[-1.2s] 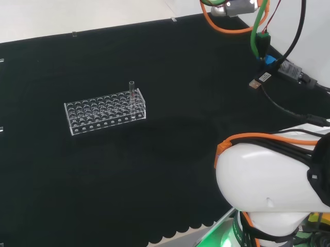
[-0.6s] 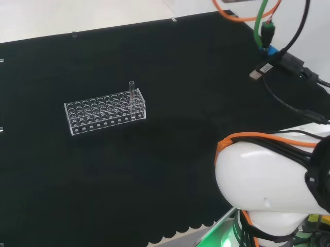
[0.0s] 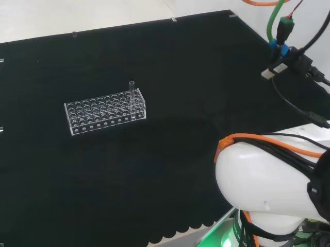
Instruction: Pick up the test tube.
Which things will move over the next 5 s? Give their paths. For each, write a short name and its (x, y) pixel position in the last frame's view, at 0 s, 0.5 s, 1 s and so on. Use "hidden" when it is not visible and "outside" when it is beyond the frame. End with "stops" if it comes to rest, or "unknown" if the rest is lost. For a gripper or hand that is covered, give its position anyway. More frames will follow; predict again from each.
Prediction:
robot's hand: outside outside outside outside (145, 22) (135, 47) (126, 63) (120, 67) (121, 83) (127, 83) (131, 89)

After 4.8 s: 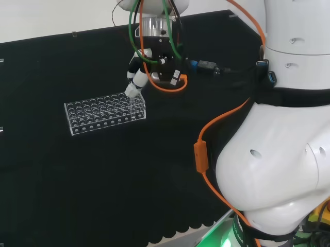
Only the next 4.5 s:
clear test tube: (133, 100) (133, 100) (131, 100) (131, 100) (131, 100) (130, 99) (130, 96) (130, 92) (130, 82) (131, 73)
robot's hand: (130, 86) (126, 91) (123, 91) (127, 92) (127, 89) (124, 86) (124, 83) (124, 80) (125, 70) (127, 59)

